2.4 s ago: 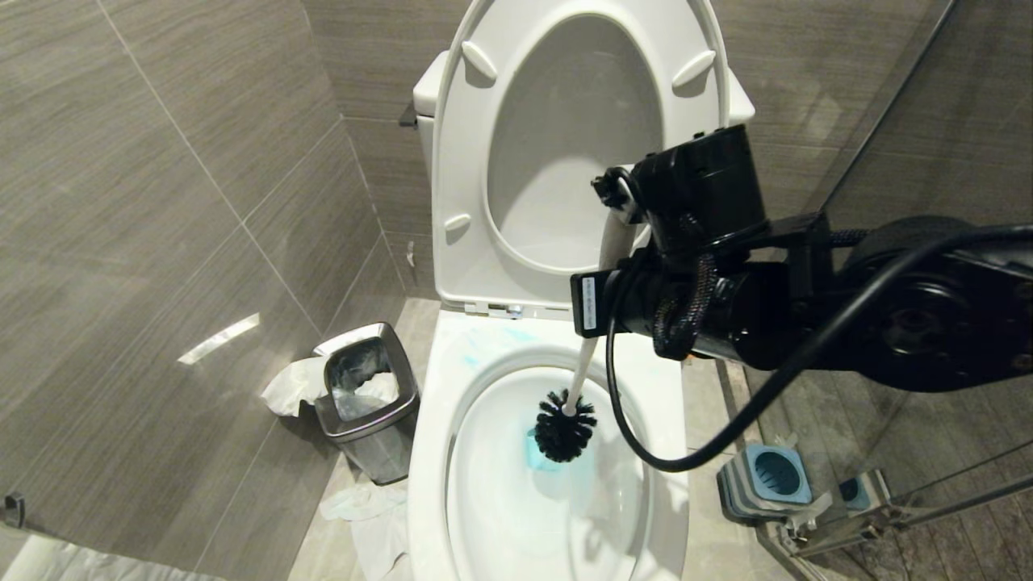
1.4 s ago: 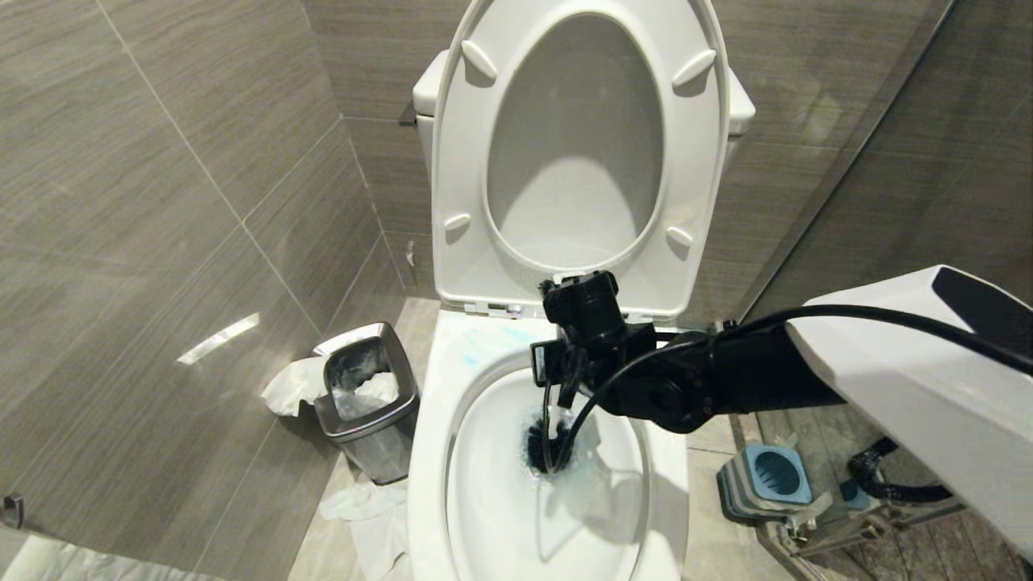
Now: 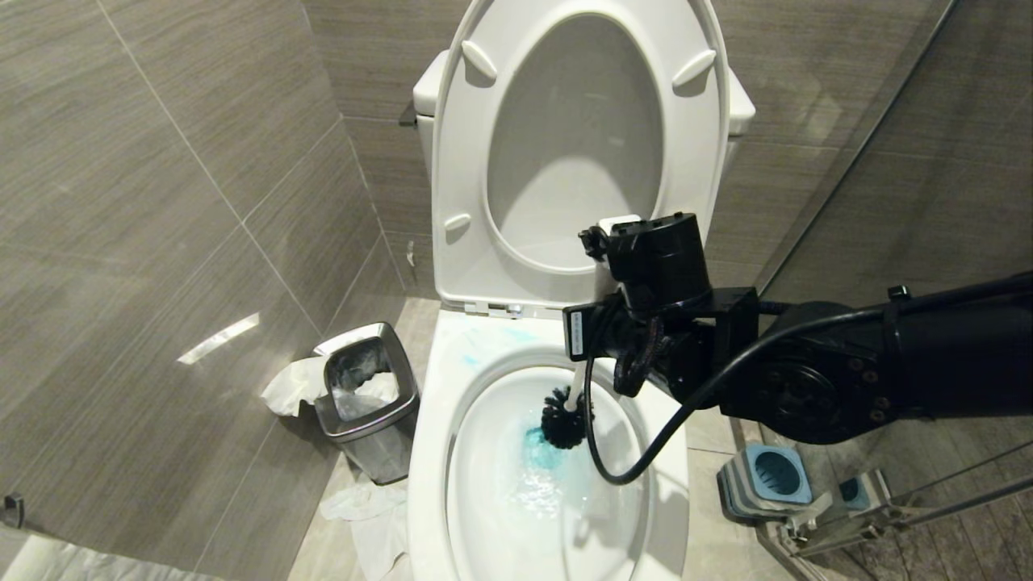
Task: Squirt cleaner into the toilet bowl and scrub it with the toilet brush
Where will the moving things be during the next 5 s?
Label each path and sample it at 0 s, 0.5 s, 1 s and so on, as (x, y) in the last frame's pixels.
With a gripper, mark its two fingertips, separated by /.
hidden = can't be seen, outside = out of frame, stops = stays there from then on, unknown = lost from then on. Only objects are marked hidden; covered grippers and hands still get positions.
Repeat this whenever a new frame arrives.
white toilet brush with black bristles: (583, 353) (576, 365) (569, 377) (564, 386) (575, 363) (566, 359) (534, 379) (518, 412) (560, 447) (616, 427) (613, 373)
robot's right gripper: (584, 310)/(597, 308) (558, 341)/(570, 339) (550, 375)/(561, 373) (559, 331)/(571, 329) (588, 294)/(601, 293) (576, 328)/(588, 327) (543, 323)/(555, 321) (494, 362)/(506, 358) (552, 410)/(566, 406) (631, 380)/(646, 378) (614, 327)/(627, 327)

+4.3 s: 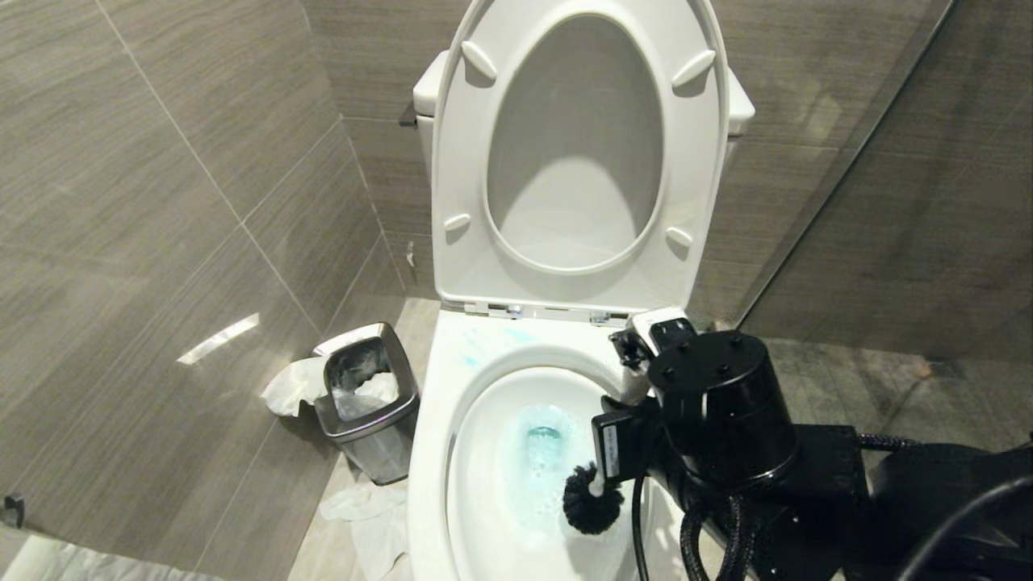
white toilet brush with black bristles: (617, 445) (614, 391) (562, 373) (523, 399) (558, 450) (617, 449) (636, 410) (596, 389) (583, 411) (611, 459) (636, 456)
robot's right gripper: (610, 396)/(625, 393) (630, 337)/(644, 337) (568, 315)/(580, 314) (502, 358)/(515, 356) (553, 397)/(567, 394) (622, 400)/(637, 398) (652, 364)/(666, 364) (601, 327)/(614, 326) (539, 377)/(552, 374) (577, 431)/(591, 427) (638, 409)/(652, 406)

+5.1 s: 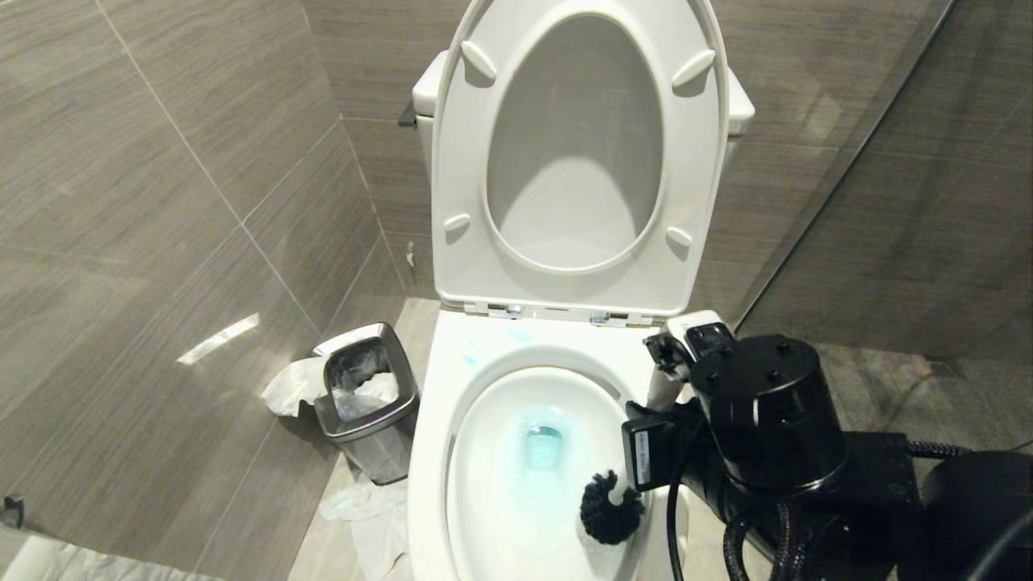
white toilet brush with black bristles: (639, 450) (609, 423) (586, 423) (558, 416) (558, 397) (567, 376) (574, 360) (555, 402) (549, 425) (583, 429) (589, 464)
robot's right gripper: (635, 402)/(650, 399) (602, 373)/(616, 371) (580, 377)/(593, 375) (558, 379)/(569, 377) (553, 403)/(563, 401) (563, 344)/(575, 342) (574, 317)/(586, 316) (556, 364)/(567, 362) (555, 397)/(565, 394) (578, 392)/(590, 388) (597, 430)/(610, 426)

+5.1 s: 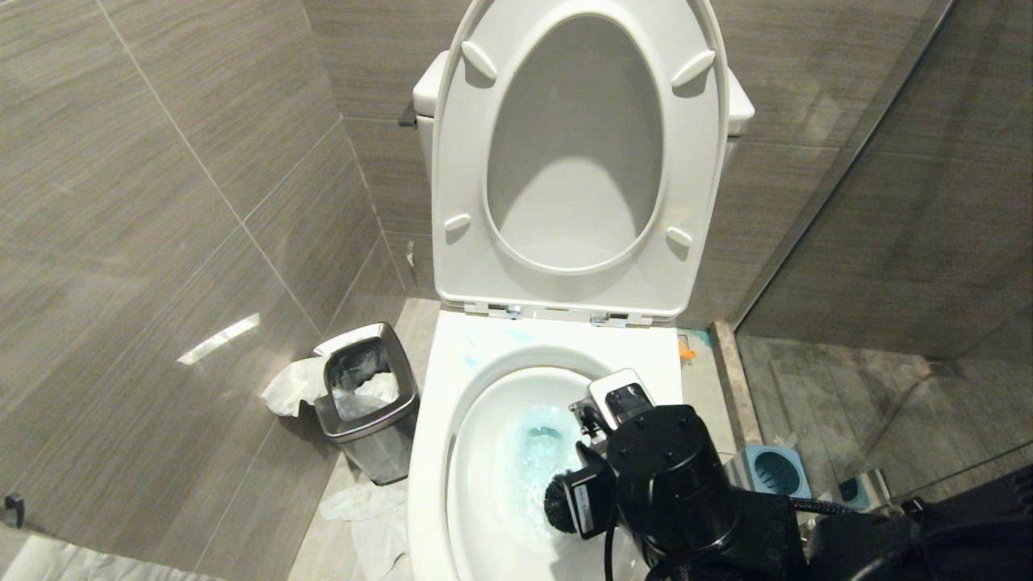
white toilet brush with black bristles: (586, 478) (528, 454) (550, 390) (602, 394) (583, 443) (551, 439) (556, 401) (571, 435) (561, 453) (522, 413) (547, 370)
robot's right gripper: (585, 441)/(598, 436) (525, 410)/(538, 406) (547, 346)/(559, 343) (605, 357)/(617, 354) (580, 414)/(595, 410) (531, 396)/(545, 392) (561, 329)/(573, 326) (598, 369)/(611, 366) (555, 427)/(569, 421) (513, 357)/(525, 353) (547, 317)/(559, 314)

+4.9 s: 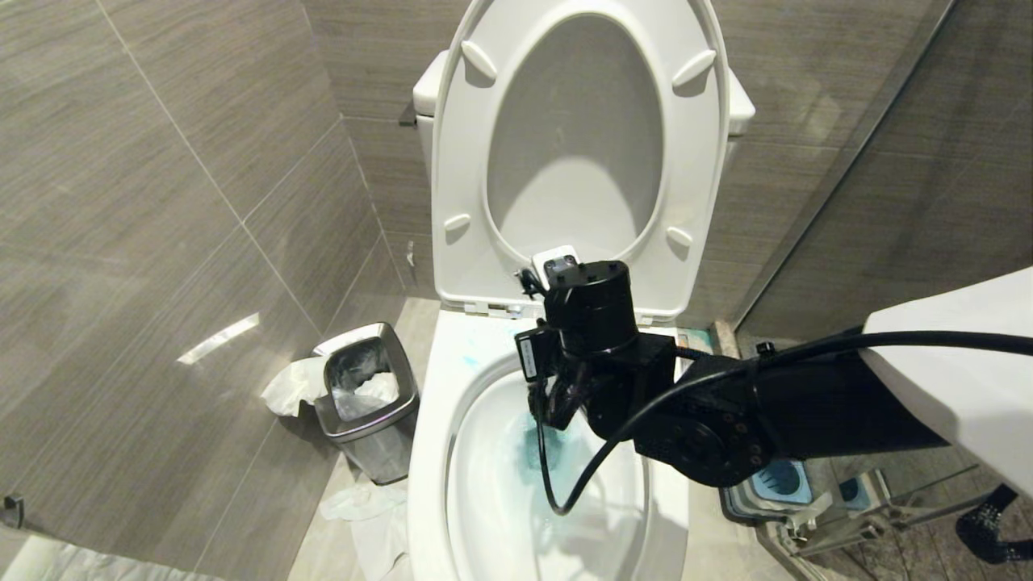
white toilet brush with black bristles: (549, 365) (542, 383) (538, 389) (541, 378) (543, 367) (542, 364) (534, 404) (533, 412) (570, 349) (606, 285) (607, 246)
robot's right gripper: (544, 319)/(556, 316) (545, 328)/(557, 325) (531, 370)/(542, 367) (528, 403)/(538, 400) (532, 349)/(543, 346) (543, 323)/(555, 320) (537, 364)/(548, 362) (538, 375)/(549, 373) (567, 336)/(581, 332) (598, 242)/(615, 238) (601, 198)/(618, 194)

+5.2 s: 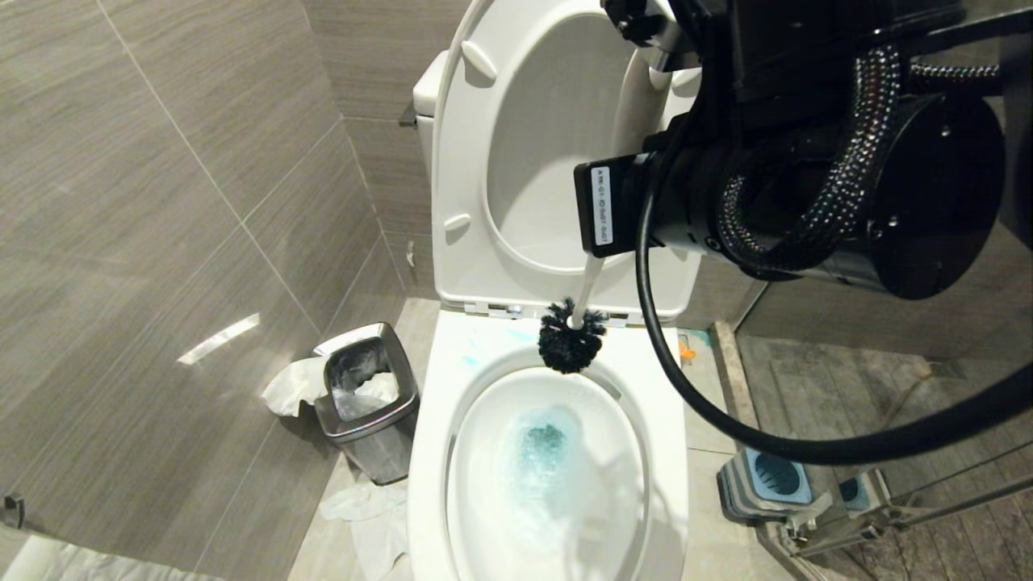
white toilet brush with black bristles: (607, 231) (605, 232) (600, 243) (591, 259) (589, 290) (592, 280) (597, 276) (658, 266) (754, 253) (843, 297) (856, 350)
robot's right gripper: (600, 191)/(618, 188) (599, 193)/(616, 190) (597, 203)/(614, 200) (585, 224)/(603, 222) (584, 253)/(601, 250) (587, 241)/(605, 238) (588, 240)/(605, 237) (638, 214)/(655, 213) (755, 216)/(772, 214) (855, 257)/(872, 257) (873, 314)/(888, 315)

